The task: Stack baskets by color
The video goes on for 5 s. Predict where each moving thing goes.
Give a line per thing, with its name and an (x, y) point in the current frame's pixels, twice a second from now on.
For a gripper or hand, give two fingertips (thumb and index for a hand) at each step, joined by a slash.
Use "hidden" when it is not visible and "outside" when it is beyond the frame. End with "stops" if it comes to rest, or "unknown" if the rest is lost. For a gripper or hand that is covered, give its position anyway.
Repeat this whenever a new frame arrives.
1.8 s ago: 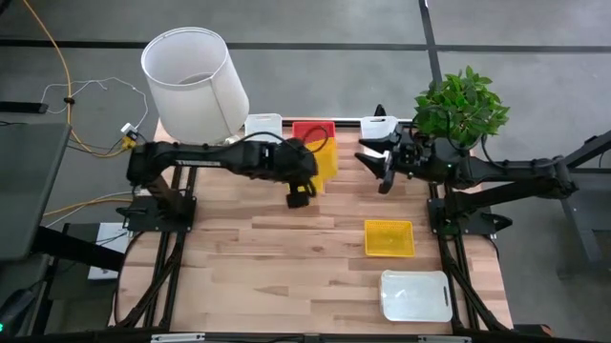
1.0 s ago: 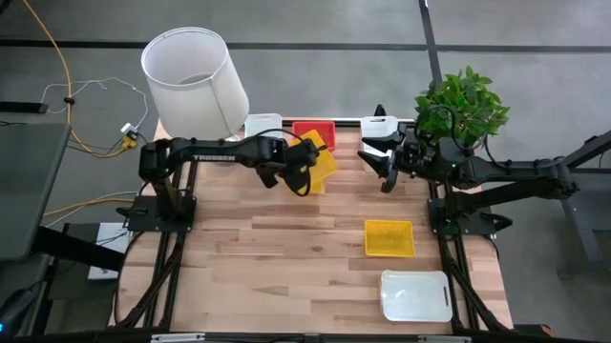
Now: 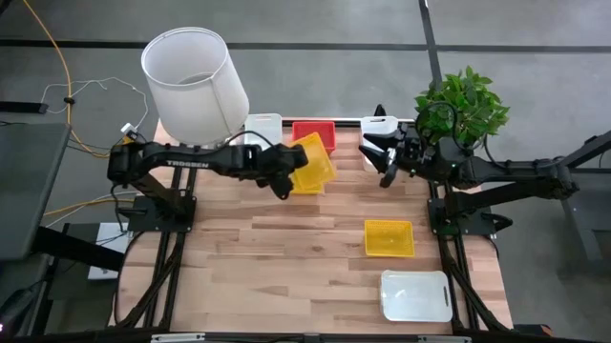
human hand: outside outside outside (241, 338)/(249, 340) (244, 332)/(256, 338) (246, 329)/(261, 336) outside outside outside outside outside
robot's left gripper: (296, 167)/(296, 167) (290, 167)/(290, 167) (292, 171)/(292, 171) (293, 166)/(293, 166) (297, 167)/(293, 168) (305, 159)/(299, 161) (315, 154)/(315, 155) (292, 178)/(292, 178) (278, 193)/(278, 193) (278, 189)/(278, 189) (279, 184)/(279, 184)
robot's right gripper: (359, 146)/(364, 136) (358, 144)/(362, 135) (358, 144)/(362, 135) (357, 146)/(362, 136) (357, 146)/(362, 136) (357, 146)/(361, 137) (357, 147)/(361, 137) (354, 161)/(358, 151) (387, 206)/(390, 195) (390, 233)/(390, 222) (389, 230)/(390, 219)

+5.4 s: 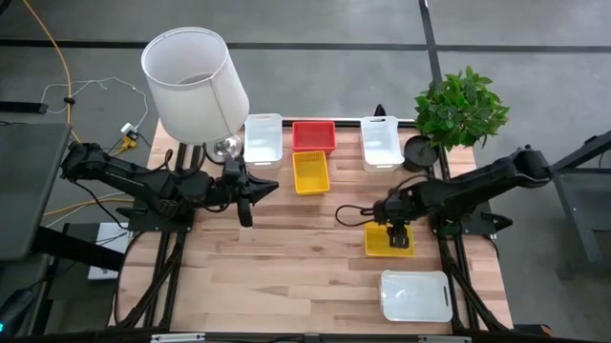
yellow basket: (390, 238) (376, 230) (349, 204) (318, 173) (313, 168) stops
robot's left gripper: (279, 184)/(279, 184) (279, 184)/(279, 184) (278, 184)/(278, 184) (278, 184)/(278, 184) (278, 184)/(278, 184) (278, 184)/(278, 184) (278, 181)/(278, 181) (284, 174)/(284, 174) (268, 170)/(269, 174) (269, 156)/(272, 170) (269, 161)/(271, 173)
robot's right gripper: (388, 231)/(388, 220) (387, 221)/(387, 220) (332, 185)/(332, 185) (327, 165)/(327, 165) (326, 169)/(326, 169) (325, 158)/(334, 156) (367, 167)/(379, 164) (359, 161)/(370, 159) stops

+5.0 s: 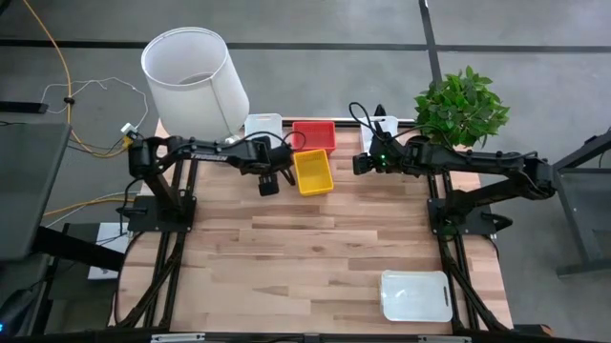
white basket: (264, 140) (264, 159) (264, 167) (264, 167) (264, 168) (265, 193) (266, 225) (266, 225) (266, 225) (266, 224) (267, 218)
robot's left gripper: (269, 161)/(271, 173) (270, 191)/(270, 191) (256, 225)/(256, 225) (265, 191)/(267, 200) (274, 189)/(277, 201) (269, 229)/(270, 242) (260, 231)/(263, 244) (275, 229)/(283, 239) (278, 222)/(288, 230) (279, 197)/(290, 205) (276, 180)/(287, 187)
robot's right gripper: (356, 160)/(366, 158) (351, 157)/(362, 155) (340, 156)/(348, 154) stops

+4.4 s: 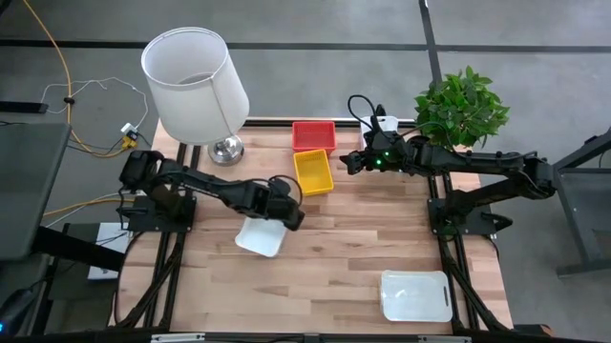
white basket: (265, 225) (267, 219) (268, 213) (269, 208) stops
white basket: (416, 296) (416, 296) (416, 296) (416, 296) (416, 296) (416, 296) (399, 273) (361, 231) (347, 213) stops
robot's left gripper: (279, 202)/(290, 209) (277, 184)/(288, 191) (276, 171)/(287, 178) (275, 163)/(276, 176) (266, 152)/(268, 166) (266, 152)/(268, 166) (264, 152)/(264, 165) (253, 125)/(254, 141) stops
robot's right gripper: (340, 158)/(348, 155) (340, 158)/(348, 155) (346, 157)/(351, 152) (399, 246)/(403, 236) (411, 279)/(414, 266) (410, 279)/(412, 268) (407, 258)/(407, 258) (341, 199)/(341, 199) (356, 205)/(356, 205) (349, 200)/(364, 194) (356, 206)/(363, 203)

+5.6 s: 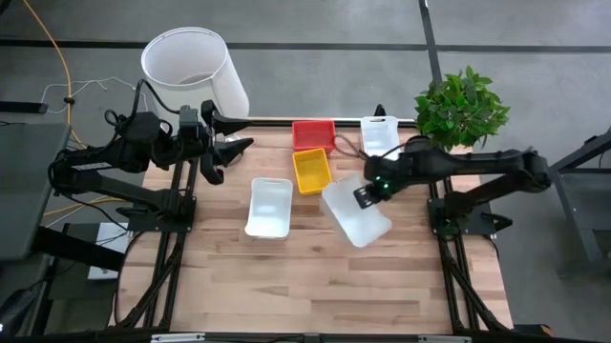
white basket: (269, 208) (269, 208) (269, 208) (275, 211) (284, 213) (286, 213) (286, 213) (286, 213) (280, 213) stops
white basket: (356, 211) (298, 187) (270, 192) (277, 204) (286, 208) (287, 209) (287, 210) (287, 211) (281, 211) stops
robot's left gripper: (251, 122)/(253, 138) (248, 114)/(252, 129) (240, 101)/(249, 115) (239, 98)/(248, 113) (239, 99)/(248, 113) (237, 97)/(247, 112) stops
robot's right gripper: (366, 200)/(366, 200) (313, 183)/(313, 183) (288, 188)/(288, 188) (294, 200)/(294, 200) (304, 202)/(304, 202) (305, 200)/(306, 200) (316, 196)/(327, 188) (326, 218)/(326, 217) (306, 226)/(306, 226) (335, 204)/(335, 204) (377, 170)/(377, 170)

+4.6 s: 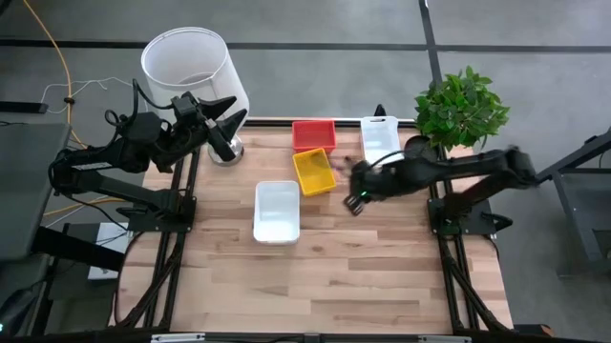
white basket: (381, 143) (381, 143) (381, 143) (377, 157) (372, 187) (376, 208) (377, 216) (377, 216) (364, 214) (341, 211) (323, 209)
robot's left gripper: (236, 97)/(246, 109) (237, 98)/(247, 109) (238, 98)/(247, 109) (238, 98)/(247, 109) (238, 98)/(247, 109) (238, 98)/(247, 109) (238, 98)/(247, 109) (238, 98)/(247, 109) (238, 98)/(247, 109) (236, 98)/(246, 110) (227, 113)/(232, 130)
robot's right gripper: (353, 193)/(353, 193) (378, 164)/(378, 164) (374, 160)/(374, 160) (368, 175)/(368, 175) (371, 214)/(371, 214) (373, 248)/(373, 248) (355, 233)/(359, 230) (357, 232)/(366, 227) (356, 233)/(363, 230) (336, 216)/(337, 216) (294, 219)/(294, 219)

